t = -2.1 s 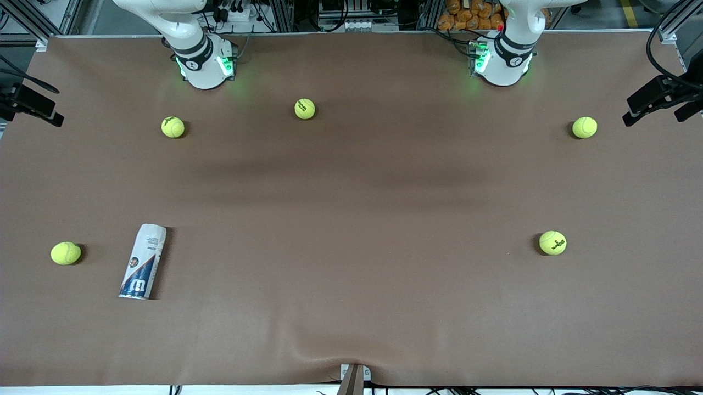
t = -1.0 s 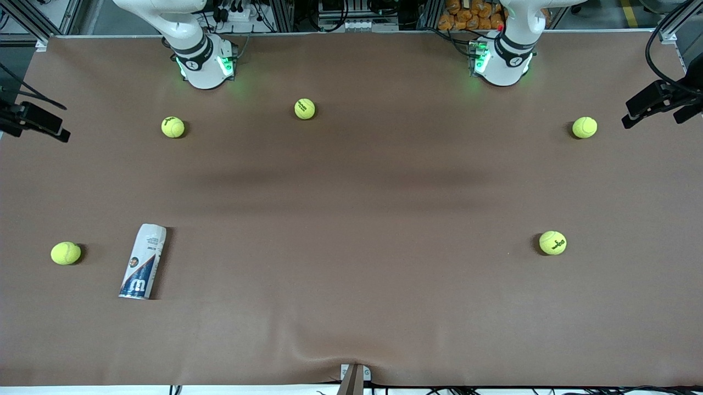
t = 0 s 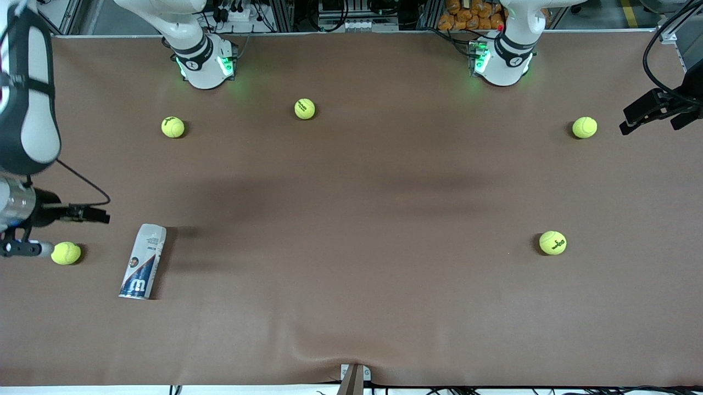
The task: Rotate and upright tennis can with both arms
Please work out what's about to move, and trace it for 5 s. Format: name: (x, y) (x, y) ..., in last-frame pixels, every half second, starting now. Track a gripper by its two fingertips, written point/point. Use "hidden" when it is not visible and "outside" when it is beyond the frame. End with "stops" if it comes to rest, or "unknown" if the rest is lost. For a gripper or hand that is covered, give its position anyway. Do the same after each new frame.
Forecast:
white and blue tennis can: (143, 261) (143, 261) (145, 261) (170, 263) (199, 266) (244, 258) (339, 215) (356, 206) (356, 213) stops
robot's left gripper: (624, 131)/(671, 126) (623, 131)/(671, 126) (616, 131)/(664, 127) (614, 132)/(661, 128) (612, 134)/(659, 129) (609, 136)/(656, 132) (602, 141)/(647, 137) (564, 149)/(602, 148) (512, 164)/(539, 163) (478, 185)/(497, 180) (451, 200)/(464, 193)
robot's right gripper: (70, 218)/(106, 219) (102, 249)/(134, 249) (129, 257)/(159, 256) (136, 260)/(163, 259) (148, 270)/(170, 263) (234, 267)/(252, 247) (337, 226)/(343, 204) (355, 222)/(355, 200) (358, 225)/(358, 200) (313, 225)/(328, 196) (143, 243)/(180, 219)

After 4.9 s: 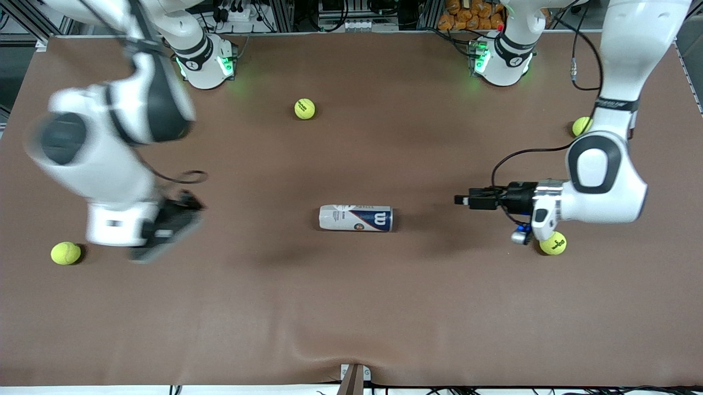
white and blue tennis can: (356, 218) (356, 218) (356, 218) (356, 218) (356, 218) (355, 219) (359, 216) (363, 213) (380, 200) (375, 190) (368, 188)
robot's left gripper: (454, 200)/(468, 192) (429, 209)/(436, 204) (409, 221)/(414, 217) (396, 220)/(401, 217) (387, 222)/(391, 220) (375, 222)/(375, 221) (380, 230)/(380, 230) (381, 219)/(381, 219) (390, 204)/(390, 203) (372, 189)/(373, 189) (360, 187)/(361, 187)
robot's right gripper: (160, 247)/(196, 222) (41, 183)/(89, 173) (24, 142)/(68, 143) (12, 127)/(56, 130) (4, 125)/(51, 127) (5, 125)/(52, 127) stops

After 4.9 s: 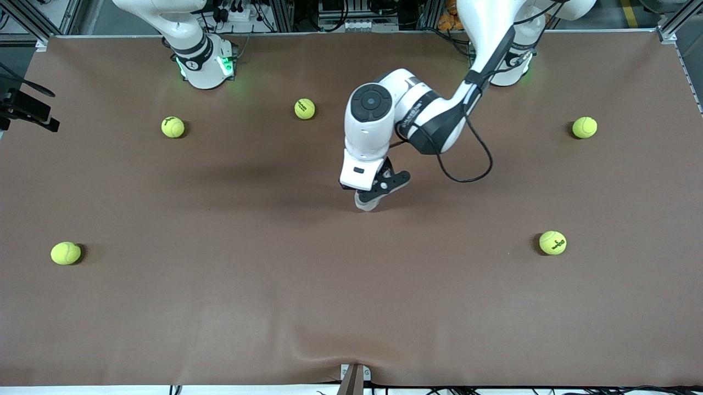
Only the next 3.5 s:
robot's left gripper: (361, 187)/(362, 187) (352, 196)/(368, 188) (347, 189)/(379, 174) (414, 181)/(446, 159) (530, 143)/(573, 125) (596, 128)/(644, 118) (597, 119)/(646, 112) (612, 119)/(662, 110)

